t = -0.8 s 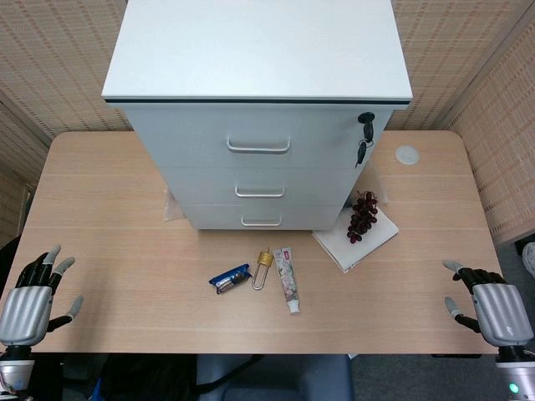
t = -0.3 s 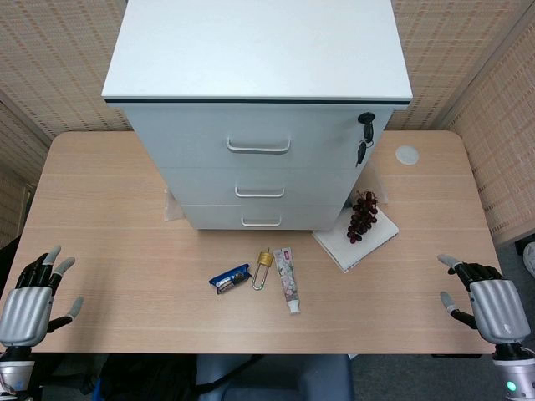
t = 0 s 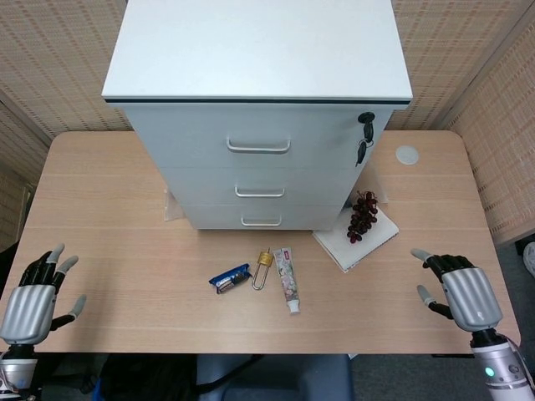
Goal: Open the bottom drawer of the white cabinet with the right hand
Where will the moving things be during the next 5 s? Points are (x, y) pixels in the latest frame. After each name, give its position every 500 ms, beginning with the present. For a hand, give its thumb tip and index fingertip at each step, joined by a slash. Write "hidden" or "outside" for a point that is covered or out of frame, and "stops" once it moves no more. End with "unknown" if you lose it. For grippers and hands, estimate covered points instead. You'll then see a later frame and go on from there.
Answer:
white drawer with handle: (261, 216) (261, 216) (261, 216) (261, 216) (261, 216) (261, 219) (261, 226) (261, 233) (261, 240) (261, 247) (261, 249)
right robot hand: (420, 287)/(413, 251) (359, 267)/(343, 231) (313, 254)/(294, 221) (292, 250)/(273, 220) (285, 247)/(267, 220) (283, 251)/(266, 225) (281, 264)/(262, 240) (279, 278)/(259, 256) (277, 293)/(256, 272) (277, 309)/(252, 287) (302, 302)/(274, 271)

